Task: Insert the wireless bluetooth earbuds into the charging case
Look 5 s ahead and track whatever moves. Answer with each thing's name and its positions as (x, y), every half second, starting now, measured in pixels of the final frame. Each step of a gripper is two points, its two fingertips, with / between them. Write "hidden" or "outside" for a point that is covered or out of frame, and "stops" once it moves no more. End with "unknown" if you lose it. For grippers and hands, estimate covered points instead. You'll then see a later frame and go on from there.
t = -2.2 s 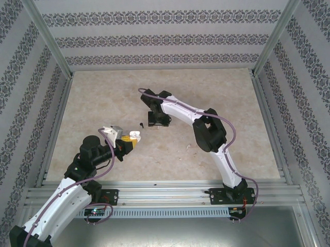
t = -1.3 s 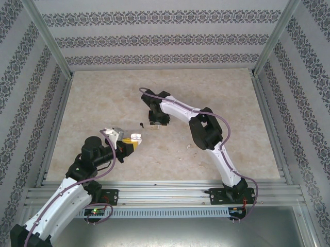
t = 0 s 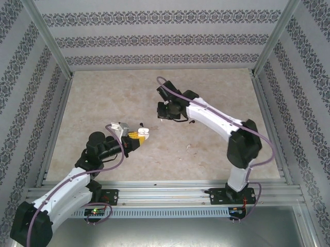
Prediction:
white charging case: (143, 134) (145, 129) (146, 124) (145, 121) (144, 120) hidden hidden hidden hidden (145, 121) (145, 122)
white earbud: (161, 120) (154, 120) (146, 120) (145, 120) hidden hidden hidden hidden hidden hidden hidden
robot's left gripper: (142, 136)/(143, 137) (145, 128)/(146, 130) (145, 126)/(146, 127) (144, 123)/(145, 124) (144, 122)/(145, 124) (144, 123)/(145, 124) (144, 123)/(145, 124) (144, 122)/(145, 123) (143, 123)/(144, 125) (144, 124)/(145, 126) (144, 125)/(145, 127)
robot's right gripper: (162, 115)/(163, 115) (160, 112)/(162, 113) (145, 113)/(146, 113) (145, 115)/(147, 115) (145, 115)/(147, 115) (145, 118)/(148, 118) (141, 119)/(150, 119) (146, 118)/(156, 119) (147, 123)/(156, 124) (146, 123)/(154, 124) (146, 124)/(152, 125)

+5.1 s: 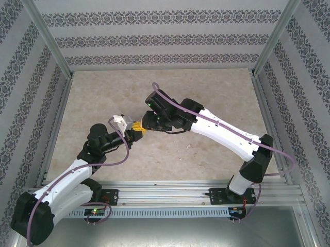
white charging case: (145, 122) (146, 124) (147, 126) (148, 128) stops

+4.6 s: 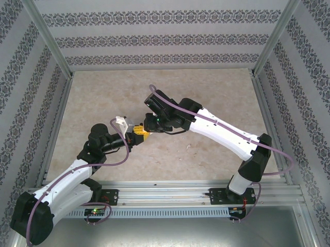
robot's right gripper: (147, 127)/(150, 127) (145, 128)/(152, 127) (142, 127)/(150, 127) (141, 127)/(150, 126) (142, 128)/(150, 126) (145, 128)/(150, 127) (145, 129)/(149, 128) (147, 127)/(152, 127) (149, 121)/(157, 121) (188, 134)/(196, 136) (190, 142)/(196, 145)

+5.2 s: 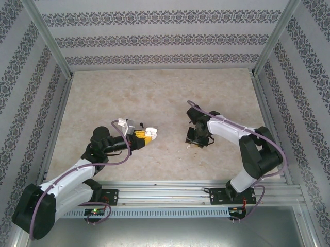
white earbud: (149, 133) (150, 133) (150, 133) (148, 134) (147, 135) (146, 136) (147, 136) (148, 135) (149, 130) (149, 128) (147, 126)
white earbud: (188, 147) (188, 147) (191, 150) (191, 150) (191, 151) (191, 151) (192, 152) hidden hidden hidden hidden
robot's right gripper: (189, 143)/(195, 145) (189, 144)/(194, 146) (190, 145)/(193, 146) (189, 142)/(197, 145) (188, 146)/(196, 151) (189, 149)/(194, 152) (189, 150)/(192, 151) (183, 136)/(185, 136) (169, 125)/(170, 125) (158, 122)/(159, 122) (152, 124)/(154, 124)

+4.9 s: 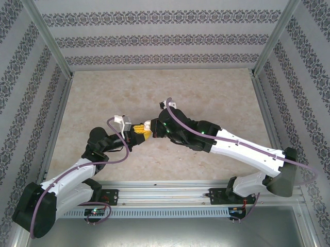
white charging case: (150, 127) (149, 127) (149, 127) (148, 127) (149, 127) (151, 128) (153, 127) (150, 120) (149, 113) (151, 112) (151, 111)
robot's left gripper: (149, 129)/(149, 131) (148, 128)/(149, 130) (148, 129)/(149, 131) (148, 129)/(148, 130) (148, 130)/(149, 131) (151, 130)/(152, 131) (152, 128)/(153, 129) (150, 125)/(151, 126) (146, 115)/(147, 115) (149, 112)/(154, 112) (139, 108)/(147, 109)
robot's right gripper: (153, 124)/(154, 124) (151, 124)/(152, 124) (148, 126)/(155, 126) (146, 125)/(155, 125) (161, 113)/(170, 114) (152, 119)/(158, 121) (151, 117)/(155, 119) (177, 114)/(182, 116) (190, 128)/(196, 131) (195, 131)/(201, 135) (195, 131)/(201, 134)

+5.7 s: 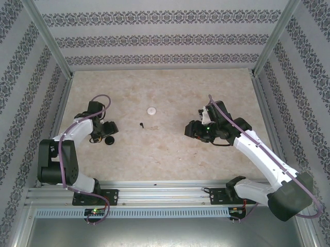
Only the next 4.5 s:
black charging case: (109, 140) (109, 140) (111, 141) (122, 141) (145, 140) (158, 139) (164, 137) (164, 136) (171, 120) (168, 122)
robot's left gripper: (102, 137)/(114, 132) (105, 143)/(116, 137) (106, 144)/(114, 140) (115, 143)/(123, 141) (142, 138)/(148, 140) (160, 140)/(164, 143) (162, 138)/(166, 141) (162, 136)/(166, 141) (154, 119)/(160, 131) (160, 118)/(162, 128)
robot's right gripper: (185, 133)/(192, 136) (185, 133)/(192, 136) (186, 133)/(193, 136) (185, 132)/(191, 134) (173, 133)/(179, 136) (166, 136)/(172, 140) (162, 137)/(168, 141) (164, 137)/(166, 137) (173, 120)/(174, 120) (171, 123)/(172, 122)

